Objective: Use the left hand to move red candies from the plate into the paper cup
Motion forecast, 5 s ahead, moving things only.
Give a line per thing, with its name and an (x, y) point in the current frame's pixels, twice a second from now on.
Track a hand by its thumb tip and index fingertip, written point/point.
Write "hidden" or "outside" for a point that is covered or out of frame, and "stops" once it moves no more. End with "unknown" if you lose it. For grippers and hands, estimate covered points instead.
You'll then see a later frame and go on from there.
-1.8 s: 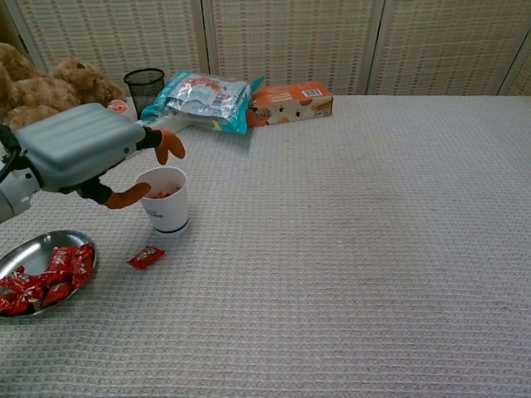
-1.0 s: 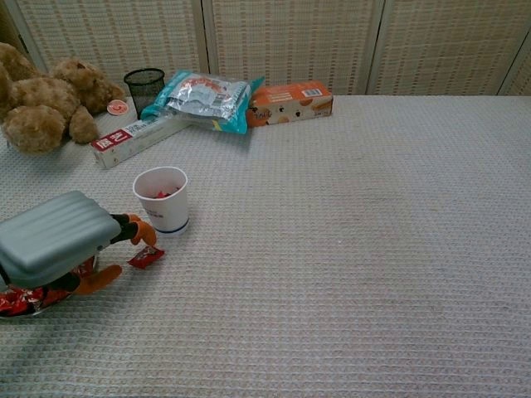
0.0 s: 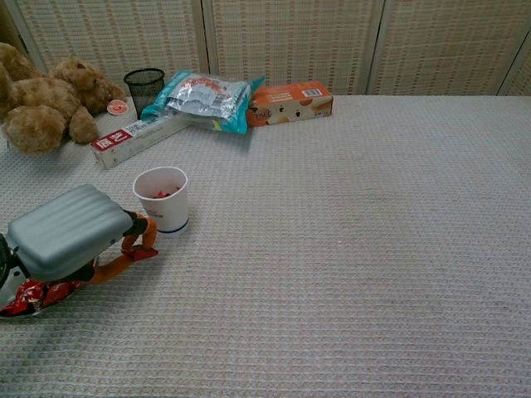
red wrapped candy: (140, 253) (149, 192) (164, 187) (164, 192) stops
red wrapped candy: hidden (81, 270) (81, 270) (81, 270) (81, 270) (81, 270) (81, 270) (85, 258) stops
red wrapped candy: (57, 293) (57, 293) (57, 293) (57, 293) (57, 293) (57, 293) (57, 293) (66, 282) stops
red wrapped candy: (54, 277) (54, 277) (54, 277) (54, 277) (54, 277) (54, 277) (54, 277) (57, 269) (60, 268) (57, 269) (56, 270)
left robot hand: (132, 256)/(147, 248) (138, 196)/(153, 186) (153, 177)/(173, 159) (138, 177)/(174, 132) (0, 269)/(26, 216) outside (0, 298)/(6, 245) (0, 303)/(9, 255) (0, 305)/(11, 270) outside outside

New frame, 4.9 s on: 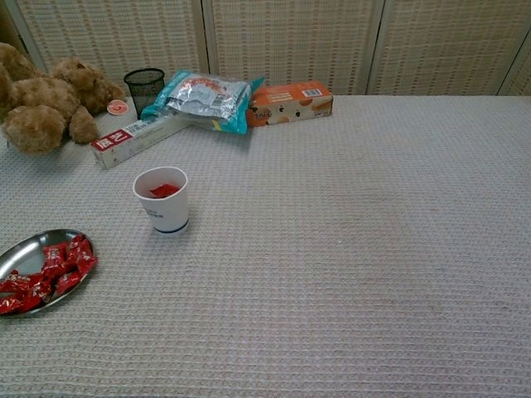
red wrapped candy: hidden (9, 215) (101, 178) (143, 166) (158, 170) (150, 172) (148, 180) (148, 186) stops
red wrapped candy: (17, 283) (17, 283) (17, 283) (17, 283) (17, 283) (17, 283) (17, 283) (17, 283) (17, 283) (19, 281) (26, 269)
left robot hand: outside (27, 222)/(39, 199) (118, 186)/(128, 166) (159, 173)/(169, 153) (173, 178)/(199, 118) (164, 181)/(196, 115) (159, 185)/(193, 118) (130, 200)/(171, 124) (32, 279)/(85, 184) (15, 305)/(65, 215) (5, 298)/(52, 216)

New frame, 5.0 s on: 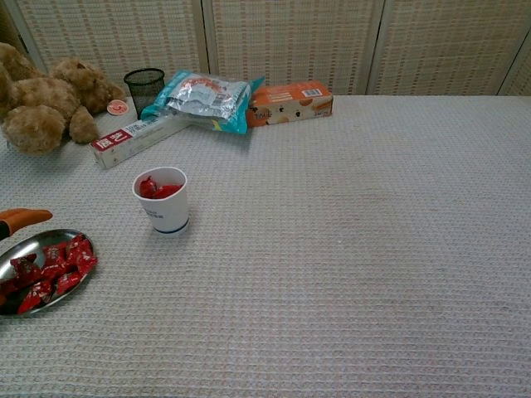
red wrapped candy: (85, 259) (85, 259) (85, 259) (83, 263) (79, 267) (75, 271) (57, 280) (53, 275) (56, 245) (90, 186) (148, 165)
red wrapped candy: (67, 283) (67, 283) (67, 283) (65, 285) (57, 291) (51, 292) (43, 297) (45, 291) (52, 261) (89, 199) (145, 178)
red wrapped candy: (56, 270) (56, 270) (57, 269) (57, 268) (51, 271) (46, 275) (34, 279) (32, 276) (32, 252) (66, 195) (126, 172)
left robot hand: (5, 298)/(52, 216) (22, 296)/(72, 216) (37, 294)/(92, 220) (44, 294)/(103, 235) (40, 296)/(87, 253) (34, 301)/(77, 262) (25, 302)/(55, 272) (27, 295)/(50, 266) (33, 266)/(54, 236) (75, 206)/(91, 179) (135, 181)/(148, 158)

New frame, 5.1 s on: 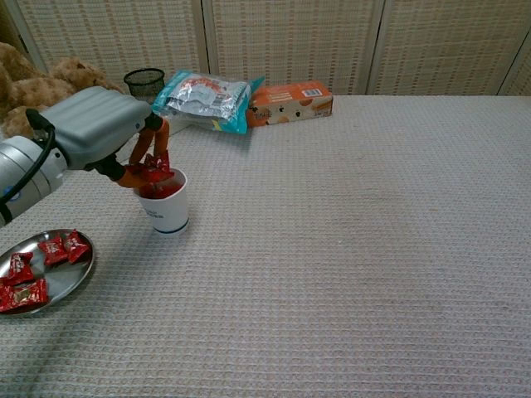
white paper cup: (163, 200) (161, 201) (165, 199) (163, 200) (163, 200) (163, 200) (163, 200) (162, 201) (157, 208) (116, 192) (104, 201)
red wrapped candy: (167, 192) (164, 192) (167, 192) (167, 192) (167, 192) (167, 192) (167, 192) (165, 194) (159, 203) (118, 184) (105, 193)
red wrapped candy: (148, 188) (147, 192) (150, 190) (149, 192) (149, 192) (149, 192) (149, 192) (147, 193) (139, 198) (98, 180) (85, 190)
red wrapped candy: (160, 163) (163, 175) (172, 176) (169, 177) (169, 177) (169, 177) (169, 177) (168, 179) (163, 191) (122, 172) (110, 182)
red wrapped candy: (157, 176) (159, 187) (164, 186) (161, 187) (161, 187) (161, 187) (161, 187) (159, 189) (154, 197) (111, 179) (99, 189)
red wrapped candy: (139, 169) (142, 177) (151, 181) (149, 186) (149, 186) (149, 186) (149, 186) (148, 187) (144, 192) (103, 175) (90, 185)
left robot hand: (147, 178)/(159, 156) (147, 188)/(160, 167) (156, 163)/(173, 154) (154, 163)/(178, 144) (69, 172)/(103, 109) (104, 211)/(146, 142) (144, 220)/(192, 162) (144, 214)/(190, 160) (145, 213)/(175, 182) (106, 195)/(133, 164) (94, 203)/(120, 173)

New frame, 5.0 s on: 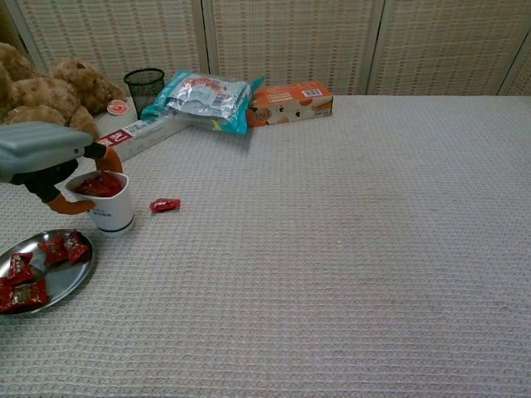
left robot hand: (94, 203)/(120, 173) (93, 200)/(135, 147) (149, 203)/(190, 139) (158, 205)/(188, 163) (163, 207)/(183, 184) (167, 208)/(184, 191) (160, 205)/(177, 187) (159, 200)/(179, 180) (166, 198)/(189, 179) (166, 205)/(184, 189) (167, 211)/(183, 197)

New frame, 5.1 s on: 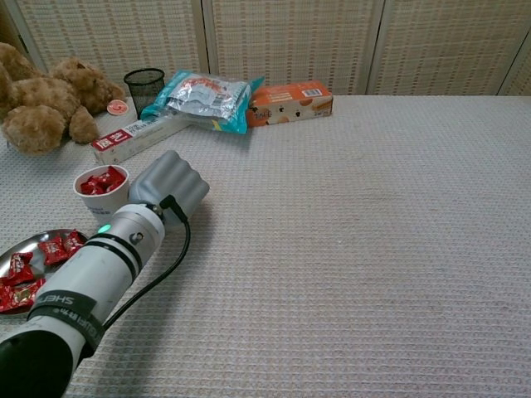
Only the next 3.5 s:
left robot hand: (168, 212)/(183, 198) (167, 212)/(178, 199) (166, 212)/(175, 200) (163, 210)/(170, 198) (162, 208)/(171, 195) (151, 172)/(160, 159) (133, 162)/(142, 150) (127, 170)/(148, 144)

